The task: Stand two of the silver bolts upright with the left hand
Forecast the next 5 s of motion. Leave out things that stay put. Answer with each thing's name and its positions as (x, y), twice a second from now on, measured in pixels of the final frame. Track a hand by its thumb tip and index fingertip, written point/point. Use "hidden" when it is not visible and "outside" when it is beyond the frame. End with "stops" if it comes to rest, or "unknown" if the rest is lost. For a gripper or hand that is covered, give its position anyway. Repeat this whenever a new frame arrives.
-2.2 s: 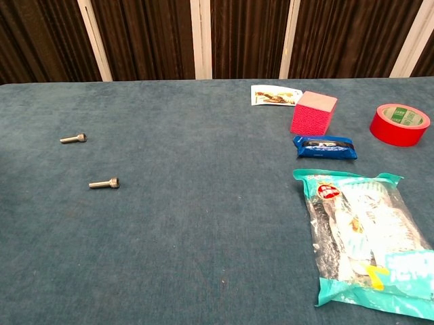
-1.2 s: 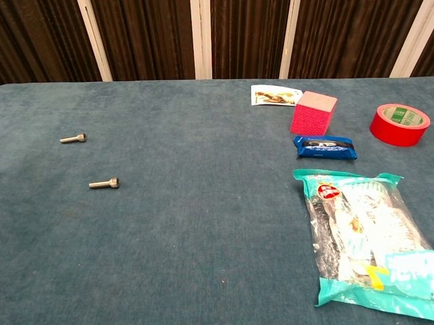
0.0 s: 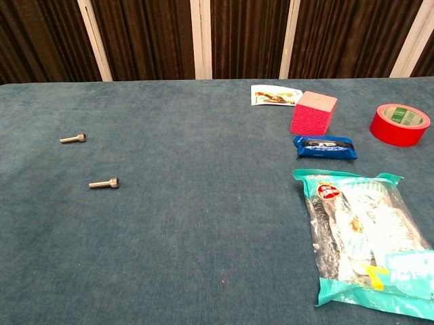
left robot hand: outside outside outside (23, 119)/(31, 100) (52, 134)/(58, 116) (63, 144)/(68, 129) (70, 145)/(74, 135) (71, 144)/(72, 136) (68, 145)/(69, 137) (68, 142)/(68, 134) (74, 135)/(75, 127)

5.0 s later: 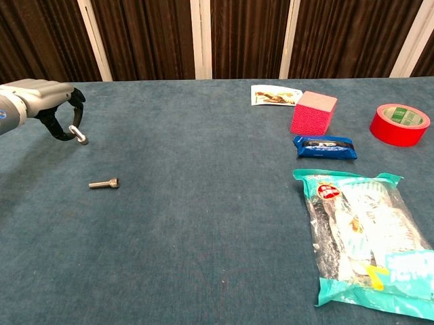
left robot hand: (74, 135)/(75, 127) (75, 137)/(77, 129) (75, 139)/(77, 130) (67, 130)/(72, 117) (52, 109)/(60, 91) (37, 151)/(46, 133) (69, 175)/(76, 157) (83, 182)/(89, 165) (88, 188)/(93, 173) (94, 191)/(97, 178) (96, 190)/(99, 180)

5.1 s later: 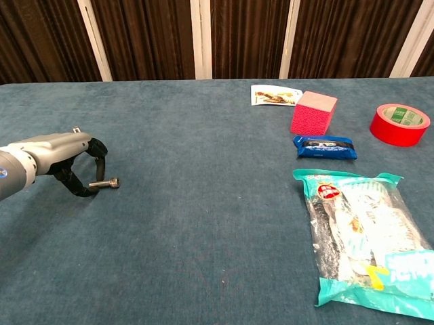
silver bolt: (105, 183) (102, 178) (98, 175) (102, 172) (101, 169) (98, 163) (98, 151) (107, 158) stops
left robot hand: (97, 190)/(100, 180) (92, 180)/(95, 172) (89, 175)/(91, 167) (94, 173)/(96, 165) (94, 169)/(96, 161) (92, 163)/(94, 155) (91, 150)/(94, 142) (100, 158)/(103, 149) (105, 161)/(106, 152) (122, 135)/(128, 120) (133, 97)/(141, 77)

